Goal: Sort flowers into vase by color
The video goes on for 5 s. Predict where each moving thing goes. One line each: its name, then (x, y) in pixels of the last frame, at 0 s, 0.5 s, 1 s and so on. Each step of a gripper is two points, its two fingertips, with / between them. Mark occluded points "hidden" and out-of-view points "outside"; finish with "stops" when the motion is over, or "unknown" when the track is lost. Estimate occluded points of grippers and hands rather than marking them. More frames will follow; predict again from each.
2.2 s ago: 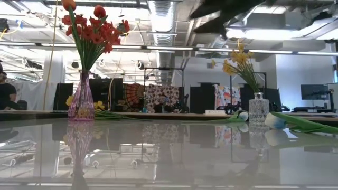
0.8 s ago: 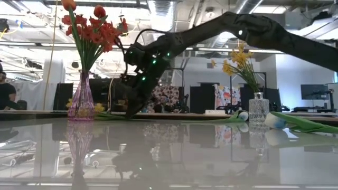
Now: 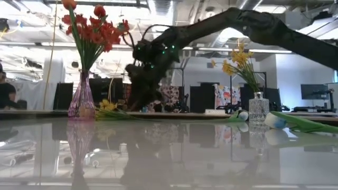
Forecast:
yellow flower bunch: (110, 112) (109, 112) (114, 107) (142, 76) (184, 20) (247, 5) (262, 36) (257, 54) (255, 60) (256, 63) (255, 63)
robot's right gripper: (132, 104)/(138, 109) (123, 116)/(132, 116) (124, 121)/(125, 121) (154, 84)/(154, 84) (189, 31)/(190, 31) (239, 28)/(240, 28) (257, 56)/(258, 56) (254, 68)/(255, 68) (249, 74)/(251, 74) (256, 78)/(258, 78) (248, 72)/(257, 73)

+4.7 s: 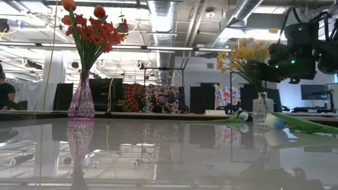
blue and white tulip: (300, 123) (300, 123) (300, 123) (300, 123) (300, 123) (300, 123) (296, 123) hidden hidden (255, 13) (253, 26)
robot's right gripper: (254, 78)/(258, 78) (249, 66)/(260, 66) (255, 31)/(267, 31) outside (264, 14)/(264, 39) outside outside (232, 7)/(232, 7) outside (252, 22)/(252, 22) (250, 39)/(250, 39)

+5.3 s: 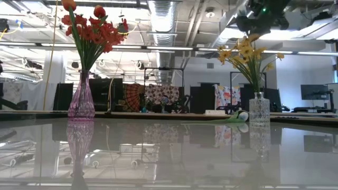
blue and white tulip: (251, 34) (251, 48) (250, 55) (251, 61) hidden hidden hidden hidden hidden hidden hidden
robot's left gripper: outside outside outside outside outside outside outside outside outside (130, 0)/outside outside
robot's right gripper: (248, 42)/(248, 42) (250, 53)/(250, 53) (251, 59)/(252, 59) (249, 59)/(255, 59) (249, 47)/(260, 49) (247, 29)/(258, 34) (230, 27)/(239, 30) (218, 61)/(219, 61) (228, 73)/(228, 73) (231, 63)/(231, 63) (225, 31)/(226, 31)

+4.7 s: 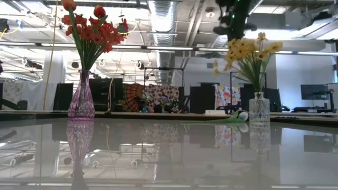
robot's left gripper: (129, 1)/outside outside (190, 14)/(194, 10) (199, 51)/(204, 50) (163, 64)/(167, 66) (153, 82)/(157, 84) (208, 104)/(214, 110) (213, 109)/(220, 113) (204, 119)/(211, 122) (206, 118)/(212, 118) (205, 122)/(208, 123)
robot's right gripper: (230, 52)/(231, 52) (223, 17)/(224, 17) (229, 7)/(230, 7) (250, 2)/(250, 2) (253, 6)/(254, 6) (254, 13)/(255, 13) (255, 12)/(255, 13) (255, 11)/(255, 11) stops

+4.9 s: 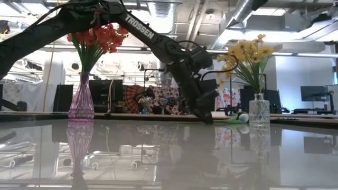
blue and white tulip: (228, 120) (229, 119) (229, 119) (229, 119) (229, 119) (229, 119) (229, 119) (226, 112) (212, 76) (199, 40) (188, 12)
robot's left gripper: (206, 122)/(210, 123) (208, 117)/(209, 117) (207, 117)/(212, 116) (224, 91)/(227, 88) (209, 25)/(212, 22) outside outside outside outside outside outside
robot's right gripper: (253, 10)/(254, 10) (253, 9)/(254, 9) (253, 9)/(254, 9) (244, 0)/(244, 1) outside (203, 54)/(203, 54) (215, 113)/(213, 114) (219, 122)/(217, 123) (216, 125)/(216, 125) (177, 74)/(177, 74) outside

